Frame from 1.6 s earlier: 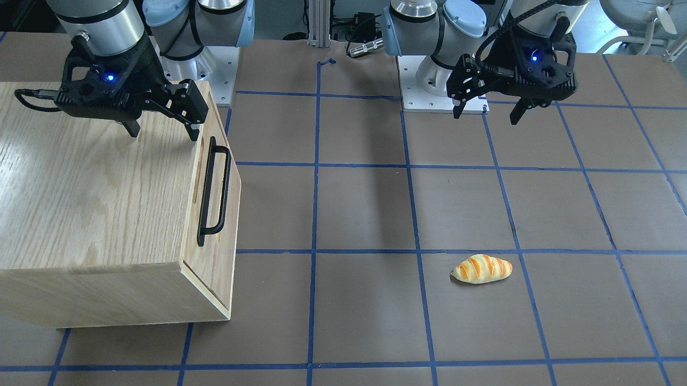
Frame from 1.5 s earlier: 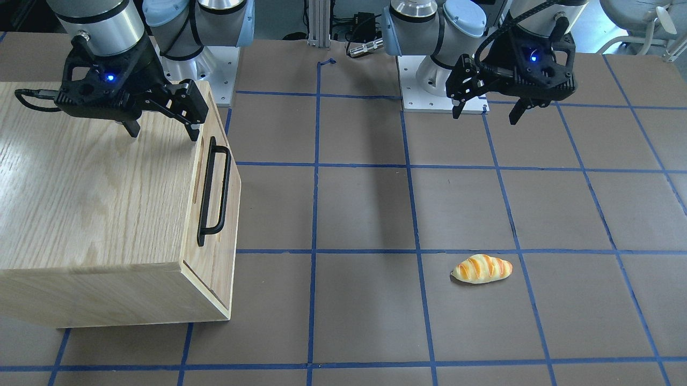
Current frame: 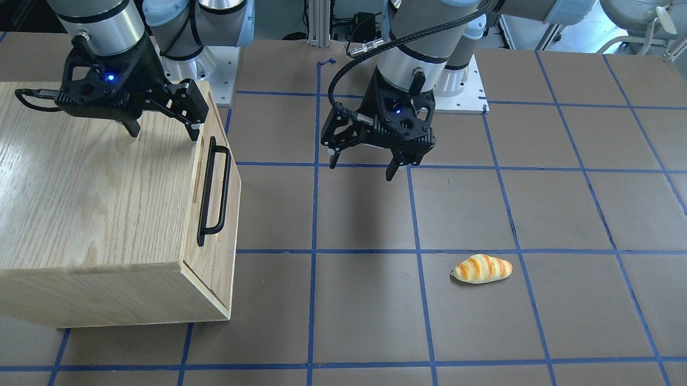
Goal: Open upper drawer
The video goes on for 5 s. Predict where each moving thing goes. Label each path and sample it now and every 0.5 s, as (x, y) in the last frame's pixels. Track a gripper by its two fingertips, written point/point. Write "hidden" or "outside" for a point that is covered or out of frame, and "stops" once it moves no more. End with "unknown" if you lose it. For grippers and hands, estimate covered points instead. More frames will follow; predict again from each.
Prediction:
robot's left gripper: (387, 176)/(335, 165) (341, 190)/(290, 182) (307, 194)/(256, 191) (285, 197)/(234, 195) (271, 198)/(220, 197) (264, 196)/(214, 196) (265, 197)/(215, 198) (267, 197)/(218, 198) (270, 195)/(221, 197) (272, 195)/(224, 197) (278, 193)/(229, 196)

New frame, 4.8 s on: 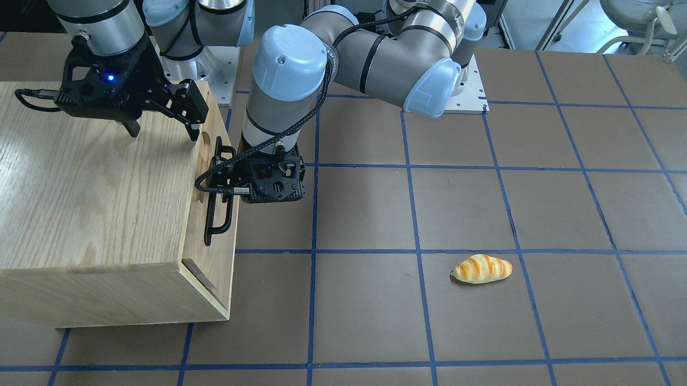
wooden drawer with black handle: (209, 191) (211, 191) (214, 191) (217, 191) (221, 191) (226, 191) (232, 191) (238, 191) stops
robot's left gripper: (275, 195)/(227, 198) (281, 191)/(232, 195) (288, 192)/(239, 196) (295, 194)/(246, 197) (304, 196)/(255, 200) (318, 197)/(270, 201) (337, 198)/(288, 203) (352, 197)/(304, 202) (356, 192)/(307, 196) (351, 192)/(302, 197) (347, 193)/(299, 197)

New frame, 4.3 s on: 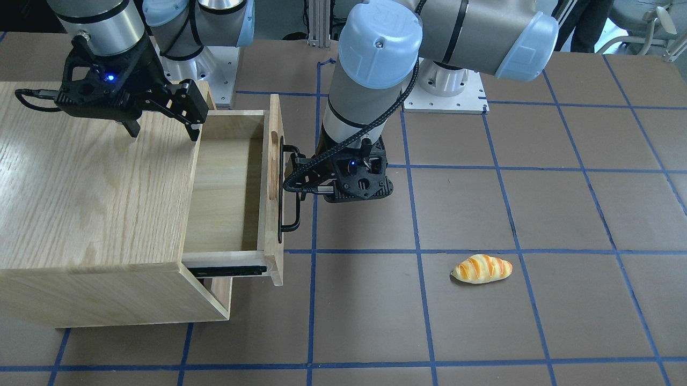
robot's left gripper: (353, 191)/(304, 196) (348, 193)/(299, 197) (347, 195)/(299, 200) (345, 194)/(297, 199) (340, 190)/(292, 195) (341, 194)/(293, 198) (345, 198)/(298, 203) (354, 200)/(307, 206) (359, 200)/(312, 206) (368, 201)/(320, 208) (370, 199)/(322, 205)

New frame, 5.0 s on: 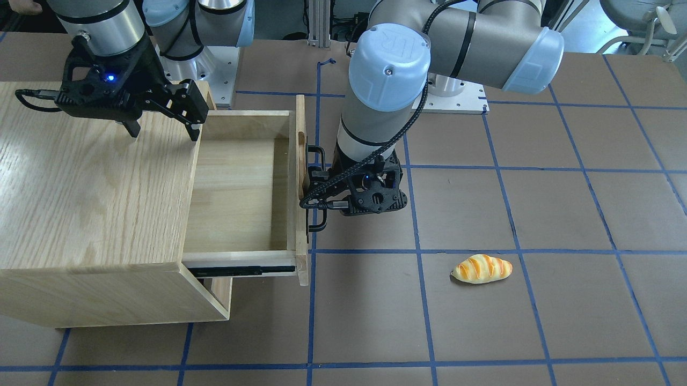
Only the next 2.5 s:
robot's left gripper: (370, 198)/(322, 204) (375, 180)/(326, 186) (394, 146)/(340, 152) (474, 151)/(415, 152) (536, 159)/(480, 158) (533, 151)/(479, 150)

